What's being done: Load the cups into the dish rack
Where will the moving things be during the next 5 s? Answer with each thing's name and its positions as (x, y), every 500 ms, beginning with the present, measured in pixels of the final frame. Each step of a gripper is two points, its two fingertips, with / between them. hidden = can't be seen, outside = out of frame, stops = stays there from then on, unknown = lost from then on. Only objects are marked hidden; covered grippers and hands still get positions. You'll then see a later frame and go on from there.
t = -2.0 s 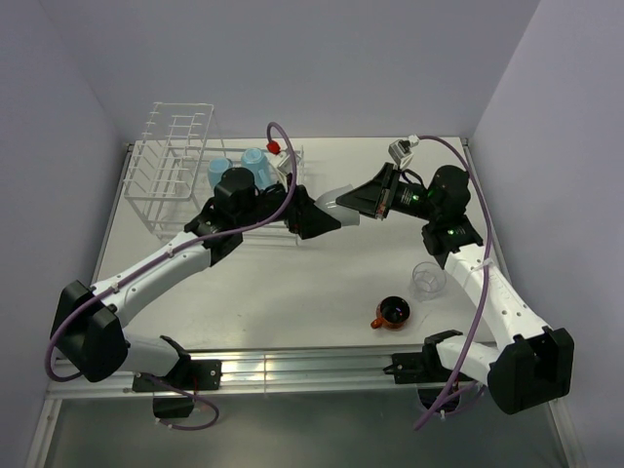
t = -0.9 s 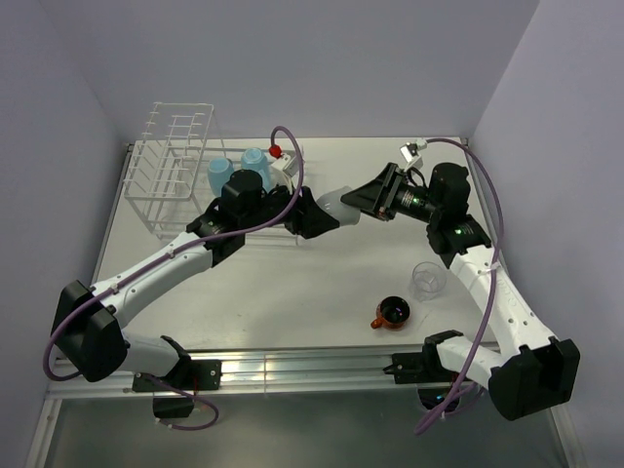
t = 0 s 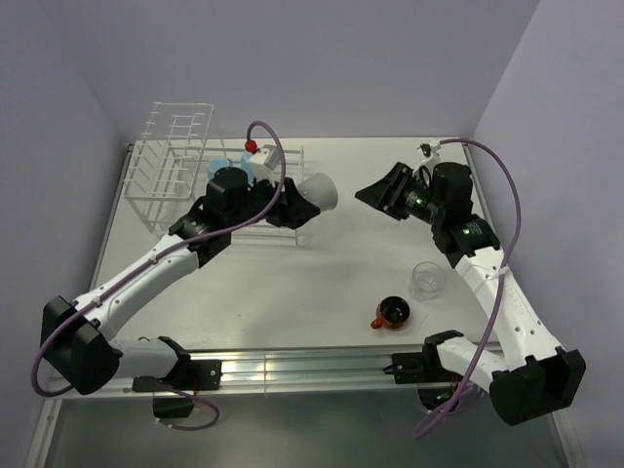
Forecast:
grey mug: (316, 194) (283, 149) (282, 159) (281, 156) (279, 159) (273, 159) (274, 165) (277, 170) (276, 173) stops
robot's left gripper: (298, 202)/(317, 209) (267, 162)/(289, 160) (267, 171)/(290, 167) (266, 166)/(289, 163) (265, 169)/(288, 165) (258, 169)/(280, 165) (260, 173)/(282, 169) (266, 179)/(288, 176) (263, 180)/(285, 177) (263, 179)/(287, 176) (267, 178)/(291, 175)
robot's right gripper: (357, 193)/(367, 199) (362, 196)/(373, 202) (363, 199)/(375, 203) (362, 202)/(374, 207) (362, 204)/(374, 209) (361, 207)/(373, 211) stops

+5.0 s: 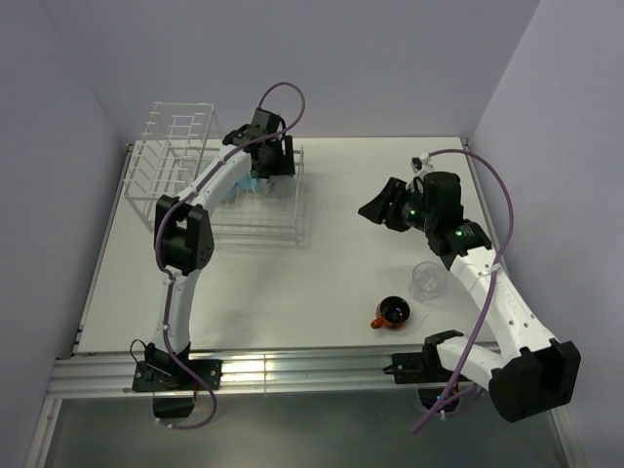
clear glass mug: (427, 282) (427, 282) (427, 282) (427, 282) (427, 282) (427, 282) (428, 282) (384, 250) (329, 215) (312, 210) (302, 205)
robot's left gripper: (268, 177)/(292, 175) (266, 171)/(293, 169) (257, 153)/(288, 150) (250, 187)/(283, 186) (241, 207)/(274, 207) (239, 208)/(272, 208) (239, 208)/(272, 208) (246, 209)/(278, 209) (268, 197)/(291, 196) (287, 192)/(299, 195) (294, 201)/(297, 207)
robot's right gripper: (360, 210)/(372, 214) (360, 210)/(373, 215) (365, 213)/(378, 217) (396, 221)/(412, 227) (407, 254)/(425, 265) (410, 269)/(427, 282) (413, 274)/(418, 278) (409, 239)/(409, 239) (327, 209)/(328, 209) (313, 204)/(313, 204) (305, 200)/(305, 200)

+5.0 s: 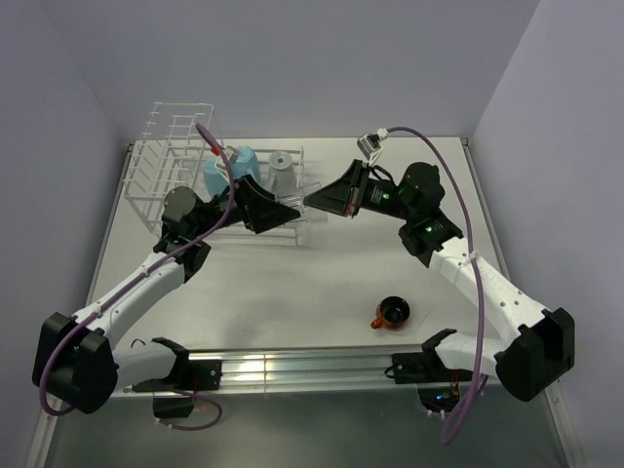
clear glass mug: (301, 205) (300, 202) (301, 201) (301, 203) (301, 203) (290, 174) hidden hidden (235, 199) stops
robot's left gripper: (296, 205)/(299, 211) (300, 216)/(302, 224) (299, 213)/(305, 219) (301, 212)/(305, 216) (298, 211)/(305, 215) (269, 176)/(291, 175) (236, 200)/(265, 199) (220, 199)/(247, 197) (220, 204)/(246, 202) stops
robot's right gripper: (304, 199)/(304, 199) (304, 195)/(304, 195) (304, 195)/(304, 195) (305, 199)/(305, 199) (306, 199)/(308, 201) (342, 192)/(349, 197) (348, 203)/(358, 207) (348, 206)/(359, 211) (348, 207)/(359, 212) stops

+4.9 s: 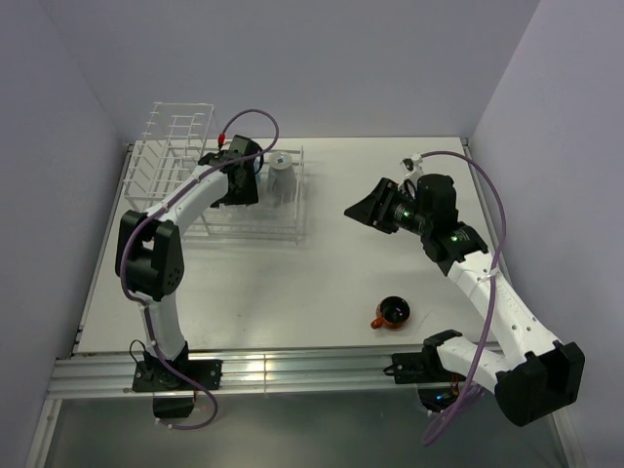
orange cup with black interior: (392, 313) (392, 313) (392, 313) (392, 313) (392, 313) (392, 313) (392, 313) (392, 313) (392, 312) (376, 287) (346, 246)
robot's left gripper: (218, 207)/(244, 204) (216, 210)/(244, 207) (214, 212)/(243, 208) (215, 209)/(248, 206) (238, 199)/(274, 198) (249, 193)/(288, 191) (252, 196)/(291, 196) (255, 198)/(293, 197) (256, 204)/(293, 204) (261, 210)/(298, 210) (273, 206)/(305, 206)
robot's right gripper: (346, 211)/(357, 216) (346, 213)/(357, 217) (345, 213)/(356, 218) (349, 216)/(361, 221) (357, 231)/(369, 235) (364, 283)/(375, 288) (375, 292)/(386, 298) (380, 304)/(390, 310) (378, 305)/(384, 309) (373, 293)/(373, 293) (339, 239)/(339, 239)

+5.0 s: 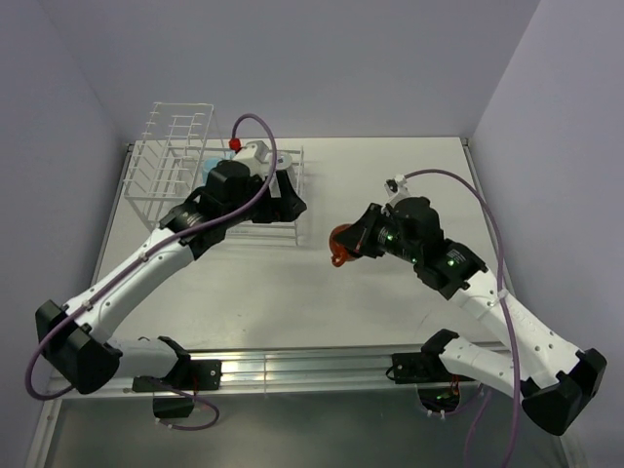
orange cup with black interior: (344, 244) (331, 222) (323, 211) (321, 212) (320, 213) (319, 214) (319, 214) (319, 220) (315, 223) (290, 191) (270, 189)
robot's left gripper: (273, 206)/(304, 206) (286, 205)/(308, 207) (301, 200)/(314, 210) (307, 199)/(317, 211) (315, 206)/(326, 218) (318, 207)/(328, 219) (320, 208)/(328, 218) (316, 211)/(327, 221) (313, 215)/(325, 224) (279, 194)/(300, 193) (255, 190)/(283, 184)
robot's right gripper: (337, 236)/(337, 236) (330, 207)/(330, 207) (324, 201)/(324, 201) (322, 202)/(322, 202) (323, 203)/(323, 203) (321, 204)/(321, 204) (321, 204)/(320, 204) (319, 205)/(317, 208) (324, 200)/(326, 206) (353, 202)/(360, 210) (363, 209)/(373, 215)

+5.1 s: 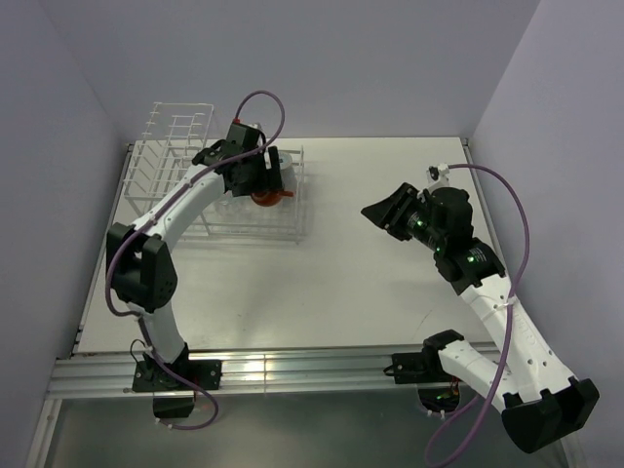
orange cup with black interior: (268, 191) (263, 196) (261, 204) (261, 205) stops
robot's left gripper: (253, 193)/(282, 187) (249, 198)/(277, 194) (247, 205)/(275, 202) (246, 207)/(274, 204) (246, 207)/(274, 203) (246, 206)/(274, 203) (245, 206)/(276, 203) (248, 210)/(279, 208) (244, 197)/(277, 194) (225, 175)/(265, 170) (199, 208)/(237, 207)
robot's right gripper: (364, 209)/(374, 216) (364, 213)/(374, 218) (362, 214)/(373, 219) (361, 216)/(371, 222) (361, 217)/(371, 223) (360, 218)/(370, 224) (360, 219)/(370, 224) (360, 219)/(370, 224) (360, 219)/(371, 224) (363, 212)/(383, 220) (388, 209)/(416, 215)

